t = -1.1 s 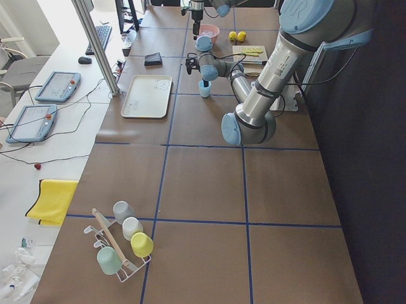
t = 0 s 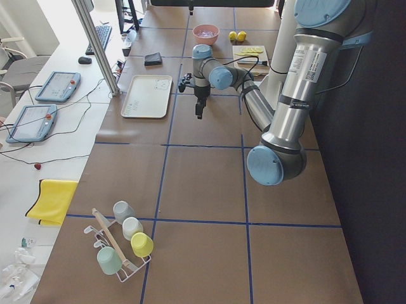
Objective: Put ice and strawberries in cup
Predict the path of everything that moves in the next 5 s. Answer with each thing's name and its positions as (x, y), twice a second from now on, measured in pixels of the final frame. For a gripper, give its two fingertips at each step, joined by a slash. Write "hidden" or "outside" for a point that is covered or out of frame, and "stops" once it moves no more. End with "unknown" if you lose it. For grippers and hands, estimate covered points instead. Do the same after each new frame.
robot's left gripper: (200, 119)/(204, 107) (197, 158)/(206, 143) (196, 204)/(204, 183) (204, 217)/(209, 195) (200, 219)/(204, 197) (192, 228)/(196, 205) (192, 225)/(196, 202) (196, 224)/(199, 201) stops
robot's right gripper: (191, 16)/(190, 11) (192, 9)/(190, 4) (192, 8)/(190, 3) (192, 7)/(190, 2) (192, 6)/(191, 1) (192, 6)/(190, 1) (192, 6)/(190, 1) (193, 6)/(192, 1) (195, 5)/(193, 0) stops

